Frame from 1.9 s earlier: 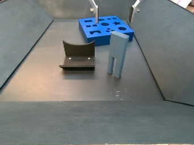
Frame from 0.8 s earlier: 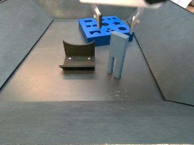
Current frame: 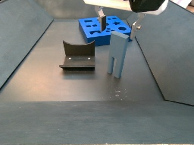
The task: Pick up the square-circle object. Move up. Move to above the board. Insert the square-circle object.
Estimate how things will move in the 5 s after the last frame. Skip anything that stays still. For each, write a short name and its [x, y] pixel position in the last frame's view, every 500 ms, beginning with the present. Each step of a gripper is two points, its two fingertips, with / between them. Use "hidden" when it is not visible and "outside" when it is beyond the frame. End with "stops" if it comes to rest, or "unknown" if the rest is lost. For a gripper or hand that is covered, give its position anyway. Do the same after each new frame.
gray-blue square-circle peg: [118, 53] [118, 53] [118, 53] [117, 52] [118, 51] [118, 49] [121, 39] [134, 21] [144, 10] [134, 5] [122, 2]
gripper: [105, 31]/[130, 37] [106, 42]/[131, 50] [105, 43]/[130, 51] [111, 46]/[122, 49] [113, 45]/[124, 49] [112, 45]/[123, 48] [114, 30]/[126, 34] [130, 10]/[144, 13] outside outside outside

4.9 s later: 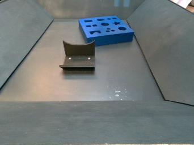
gray-blue square-circle peg: [122, 2] hidden hidden hidden [112, 2] [112, 3] [112, 5] [110, 6] [111, 6] [112, 7] [114, 8]
gripper: outside outside outside outside outside outside outside outside outside outside [111, 2]/[117, 1]

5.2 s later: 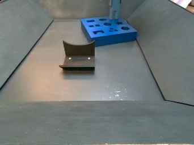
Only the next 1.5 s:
gray-blue square-circle peg: [115, 8] [111, 10] [110, 10] [114, 11]
blue board with shaped holes: [108, 30] [104, 33] [103, 33] [107, 31]
gripper: [112, 4]/[118, 3] [107, 7]/[113, 5] [106, 8]/[112, 6] [111, 8]/[117, 7]

